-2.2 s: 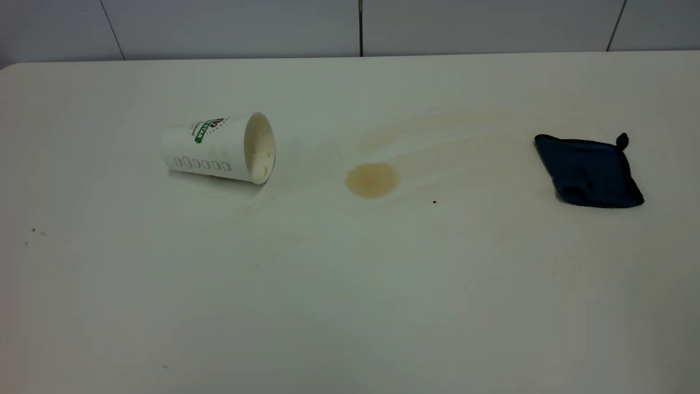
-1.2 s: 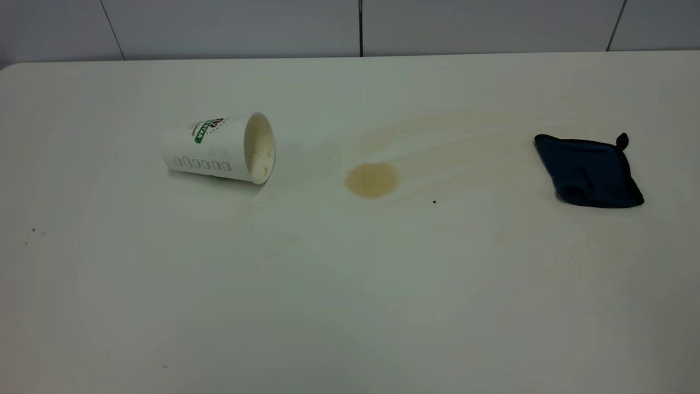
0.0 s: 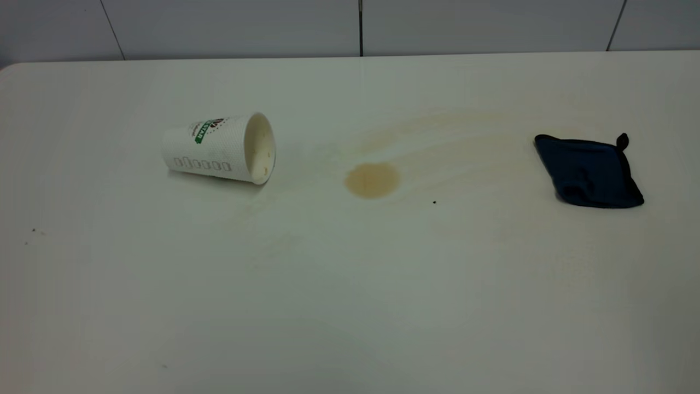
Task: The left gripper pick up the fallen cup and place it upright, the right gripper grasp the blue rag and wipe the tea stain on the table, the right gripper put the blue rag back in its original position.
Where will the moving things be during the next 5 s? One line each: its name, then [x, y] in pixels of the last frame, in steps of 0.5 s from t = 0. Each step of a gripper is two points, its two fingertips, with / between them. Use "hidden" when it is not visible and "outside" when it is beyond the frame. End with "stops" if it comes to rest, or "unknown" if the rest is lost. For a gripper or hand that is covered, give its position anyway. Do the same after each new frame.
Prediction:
white paper cup: [222, 148] [222, 148] [222, 148] [222, 148] [222, 148] [222, 148] [222, 148] [220, 149] [218, 151] [233, 128] [268, 75]
robot's left gripper: outside outside outside outside/[114, 34] [179, 73]/[229, 103] [227, 99]/[269, 127] [227, 100]/[265, 130] [219, 108]/[254, 139] [209, 109]/[238, 140] [212, 110]/[214, 112] [263, 25]/[264, 26]

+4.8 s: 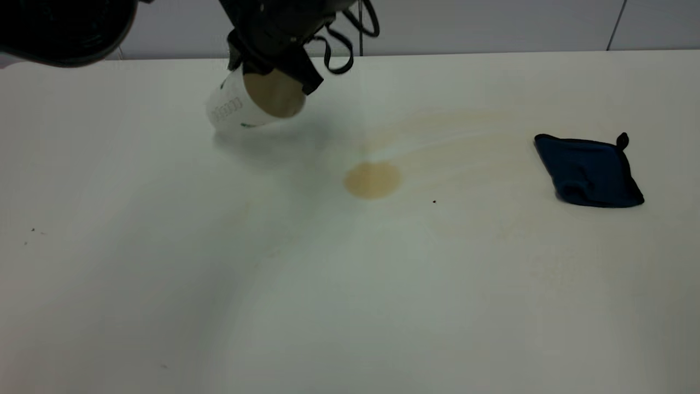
white paper cup: [256, 96] [283, 47] [260, 67] [259, 84] [258, 100] [257, 116] stops
robot's left gripper: [241, 61]/[241, 62] [257, 20]/[257, 20] [236, 49]/[236, 49] [240, 91]/[244, 92] [219, 72]/[254, 88] outside outside outside outside outside outside

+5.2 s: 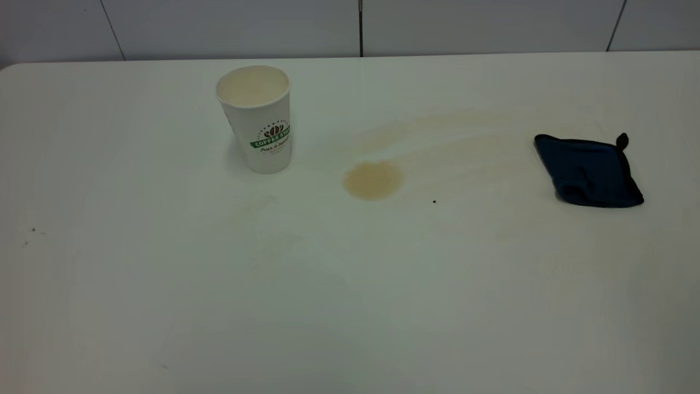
dark blue rag: [590, 171] [590, 171] [590, 171] [590, 171] [590, 171] [590, 171] [590, 171] [590, 171] [590, 171] [586, 173] [488, 196]
robot's right gripper: outside outside outside outside outside outside [598, 65]/[661, 60] [554, 132]/[605, 128] [572, 166]/[620, 163] [579, 182]/[600, 181] [506, 194]/[510, 194]

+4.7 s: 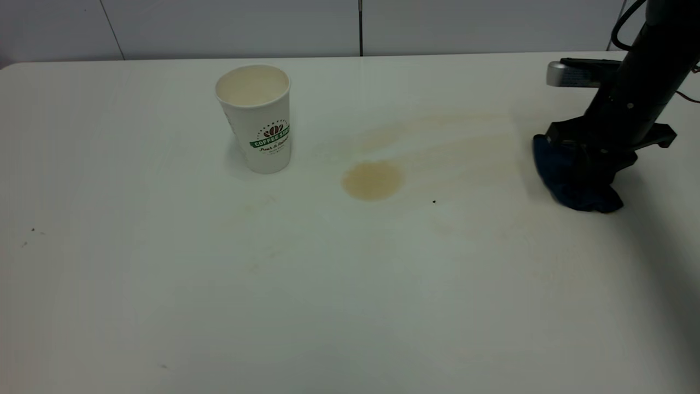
dark blue rag: [576, 175] [419, 212] [337, 212] [430, 175] [523, 137] [416, 169] [365, 190] [493, 156] [561, 147] [574, 147] [574, 147]
robot's right gripper: [576, 184]/[580, 184] [425, 212]/[428, 212] [336, 216]/[340, 215] [424, 152]/[428, 152] [552, 137]/[556, 137] [419, 170]/[422, 169] [347, 208]/[351, 207] [507, 161]/[511, 161] [581, 146]/[591, 147] [563, 86]/[614, 85] outside

